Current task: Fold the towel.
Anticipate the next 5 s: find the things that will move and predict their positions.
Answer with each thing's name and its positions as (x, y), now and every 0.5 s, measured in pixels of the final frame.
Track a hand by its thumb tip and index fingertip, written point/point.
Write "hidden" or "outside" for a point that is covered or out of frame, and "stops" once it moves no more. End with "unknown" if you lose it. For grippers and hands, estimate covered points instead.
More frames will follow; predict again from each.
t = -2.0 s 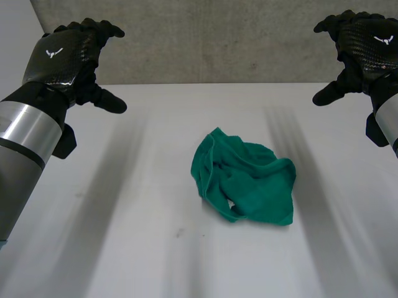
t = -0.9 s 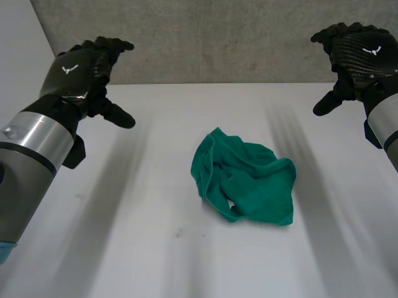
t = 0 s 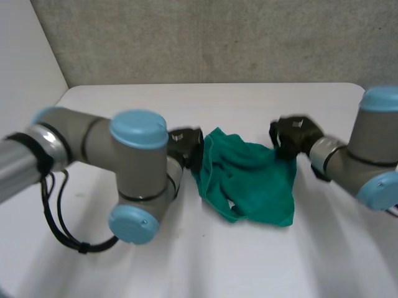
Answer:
green towel: (244, 178) (259, 133) (260, 132) (243, 96) (214, 36) (205, 64) (210, 149) (210, 151) (208, 151) (212, 151) (211, 130)
left robot hand: (197, 171)/(200, 160) (154, 107)/(154, 48) (191, 170)/(188, 143) outside outside outside (125, 179)/(129, 166) (121, 185)/(126, 171) (111, 198)/(113, 184) (88, 178)/(96, 164) (95, 115)/(99, 103)
right robot hand: (283, 158)/(275, 148) (303, 51)/(295, 34) (303, 47)/(296, 31) outside outside outside (292, 185)/(284, 158) (316, 177)/(307, 161) (346, 164)/(338, 154) (351, 157)/(344, 148) (342, 102)/(335, 91)

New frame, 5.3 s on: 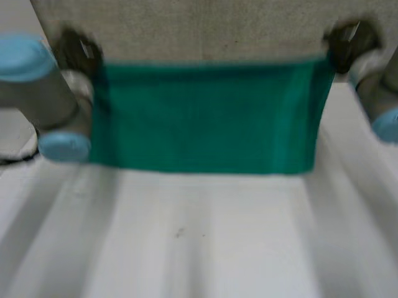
green towel: (210, 117) (209, 63) (202, 149) (204, 158) (215, 175) (220, 156) (218, 160) (219, 163) (221, 165) (223, 167) (217, 170)
left robot hand: (99, 77)/(101, 66) (91, 97)/(98, 83) (104, 188)/(111, 177) (83, 198)/(90, 185) (98, 165)/(103, 152) (121, 132)/(126, 121) (118, 151)/(129, 117) (117, 159)/(129, 112) (116, 160)/(126, 108) (116, 160)/(124, 103) (149, 167)/(160, 112)
right robot hand: (336, 70)/(330, 57) (338, 88)/(329, 76) (320, 174)/(311, 163) (338, 186)/(327, 174) (353, 178)/(339, 164) (327, 140)/(320, 124) (323, 172)/(309, 139) (301, 174)/(285, 140) (266, 156)/(252, 131) (232, 138)/(219, 123) (251, 170)/(234, 142)

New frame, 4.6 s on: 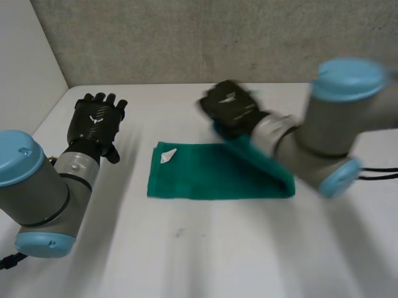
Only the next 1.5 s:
green towel: (224, 168) (216, 170) (204, 172) (194, 176)
left robot hand: (116, 160)/(123, 102) (157, 169)/(170, 114) (157, 173)/(168, 118) (161, 170)/(169, 112)
right robot hand: (225, 135)/(213, 121) (257, 179)/(239, 147) (239, 182)/(220, 156) (219, 173)/(199, 137)

